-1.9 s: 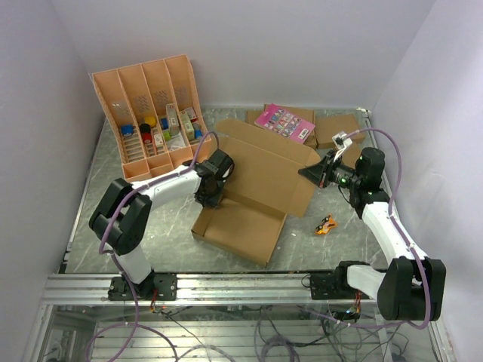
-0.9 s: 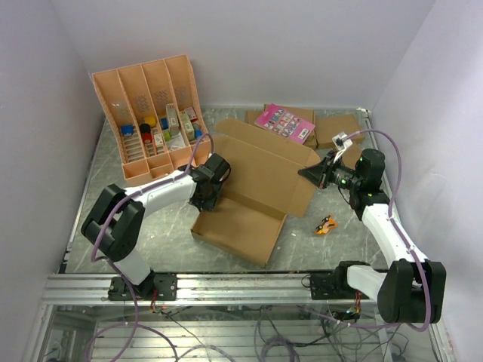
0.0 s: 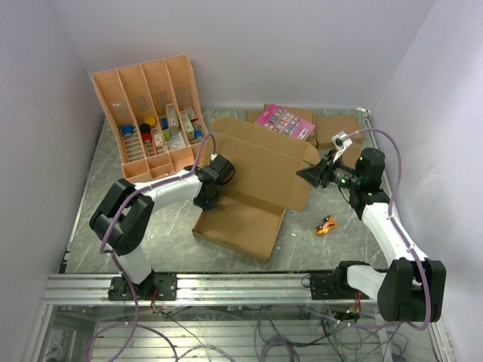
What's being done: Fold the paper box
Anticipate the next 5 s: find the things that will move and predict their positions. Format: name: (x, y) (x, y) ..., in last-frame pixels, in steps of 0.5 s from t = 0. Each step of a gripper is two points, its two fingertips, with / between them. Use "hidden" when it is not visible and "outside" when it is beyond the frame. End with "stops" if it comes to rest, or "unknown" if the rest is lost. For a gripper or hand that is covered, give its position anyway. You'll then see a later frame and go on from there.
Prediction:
orange toy car: (326, 225) (326, 225) (326, 225) (326, 226) (326, 226) (325, 227) (322, 218) (295, 206) (265, 202) (246, 214) (244, 216)
robot's left gripper: (206, 208)/(206, 208) (200, 206)/(212, 208) (198, 203)/(215, 204) (194, 201)/(212, 202) (192, 202)/(209, 202) (191, 204)/(208, 203) (190, 204)/(210, 202) (189, 197)/(207, 196) (190, 199)/(207, 198) (189, 202)/(207, 200) (187, 203)/(205, 201)
robot's right gripper: (297, 171)/(302, 168) (296, 173)/(310, 162) (314, 195)/(326, 172) (335, 246)/(325, 219) (332, 241)/(321, 222) (328, 234)/(324, 226) (325, 224)/(322, 215) (294, 208)/(294, 200) (259, 203)/(262, 196) (240, 215)/(243, 207) (236, 220)/(243, 206)

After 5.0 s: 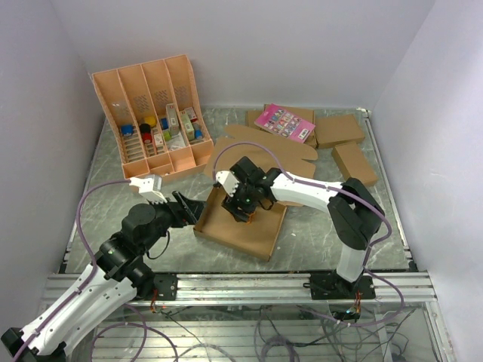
robot's left gripper: (187, 203)/(205, 201) (185, 201)/(204, 200) (189, 170)/(207, 168) (183, 157)/(199, 153) (183, 159)/(198, 155) (182, 159)/(197, 155) (182, 165)/(196, 162) (182, 198)/(194, 194) (193, 210)/(204, 204) (201, 209)/(210, 202) (203, 215)/(215, 211)
robot's right gripper: (236, 220)/(243, 206) (253, 206)/(256, 187) (291, 194)/(304, 181) (310, 173)/(321, 175) (307, 173)/(311, 175) (307, 169)/(308, 169) (309, 161)/(309, 161) (309, 162)/(309, 162) (308, 165)/(308, 165) stops

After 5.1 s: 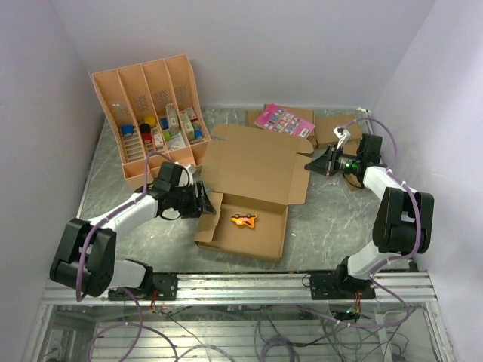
robot's left gripper: (203, 216)/(215, 212) (208, 219)/(210, 218) (206, 218)/(208, 218) (206, 219)/(206, 219) (199, 217)/(207, 218) (198, 219)/(209, 219) (202, 226)/(202, 226) (201, 223)/(210, 224) (197, 200)/(210, 199) (178, 170)/(199, 169) (195, 165)/(204, 166)
robot's right gripper: (305, 167)/(305, 167) (305, 167)/(305, 166) (305, 166)/(305, 166) (304, 167)/(304, 166) (304, 167)/(304, 167) (304, 167)/(304, 167) (304, 167)/(304, 167) (304, 165)/(304, 165) (301, 160)/(301, 159) (301, 157)/(301, 156) (300, 156)/(301, 155)

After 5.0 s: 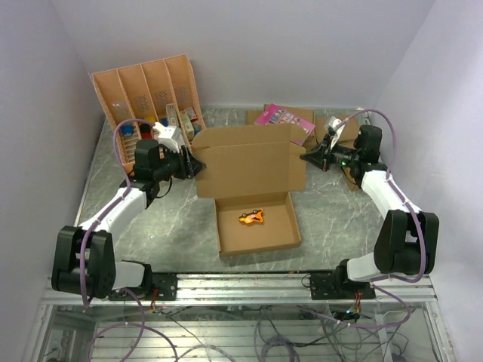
brown cardboard box with lid: (252, 186) (254, 182) (251, 168) (253, 162) (255, 164) (257, 174) (259, 180) (260, 182) (260, 185) (261, 190) (262, 195)
orange toy car: (251, 216) (251, 213) (248, 197) (250, 190) (250, 189) (251, 197) (252, 201) stops
robot's left gripper: (196, 164)/(204, 166) (206, 163)/(206, 163) (209, 149)/(209, 149) (212, 144)/(212, 144) (215, 149)/(215, 149) (218, 158)/(218, 158) (220, 164)/(220, 164) (220, 168)/(220, 168) (220, 170)/(220, 170) (222, 173)/(222, 173) (223, 179)/(223, 179)
robot's right gripper: (300, 156)/(301, 155) (299, 153)/(299, 152) (294, 143)/(295, 142) (292, 139)/(293, 139) (292, 149)/(294, 149) (294, 158)/(296, 157) (296, 162)/(298, 162) (294, 163)/(296, 162) (294, 167)/(296, 166) (296, 173)/(298, 172) (298, 177)/(299, 176)

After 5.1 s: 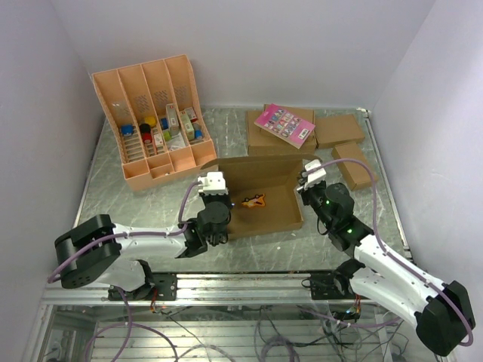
brown cardboard box with lid: (262, 195) (264, 201) (265, 205) (266, 207) (267, 206) (268, 206) (267, 206) stops
robot's left gripper: (223, 180)/(223, 180) (226, 188)/(226, 188) (227, 193)/(227, 193) (227, 196)/(227, 196) (227, 196)/(227, 196) (227, 197)/(227, 197) (228, 197)/(228, 197) (229, 197)/(229, 197) (228, 199)/(236, 199) (236, 212)/(247, 220) (248, 184)/(254, 187)
robot's right gripper: (298, 178)/(300, 177) (300, 184)/(301, 183) (302, 192)/(304, 190) (299, 206)/(309, 193) (306, 220)/(313, 198) (305, 245)/(299, 221) (288, 201)/(285, 175) (286, 191)/(286, 180) (290, 190)/(290, 188) (291, 193)/(291, 192) (293, 220)/(293, 218)

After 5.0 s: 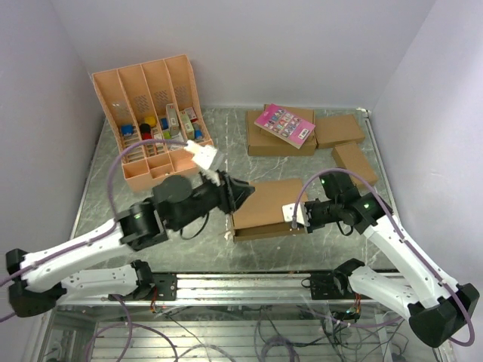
brown cardboard box with lid: (269, 210) (272, 212) (274, 216) (274, 216) (274, 216) (274, 216) (274, 216) (275, 217) (279, 217) stops
robot's left gripper: (249, 183)/(254, 186) (250, 212)/(252, 213) (250, 217)/(251, 218) (250, 216)/(251, 217) (249, 209)/(250, 210) (217, 215)/(232, 217) (217, 215)/(231, 214) (218, 222)/(232, 218) (226, 223)/(239, 217) (231, 218)/(241, 213) (231, 225)/(243, 218)
robot's right gripper: (293, 221)/(293, 219) (293, 233)/(292, 230) (298, 247)/(292, 230) (300, 204)/(300, 203) (302, 208)/(303, 206) (305, 192)/(314, 186) (301, 196)/(305, 196) (305, 195)/(306, 196) stops

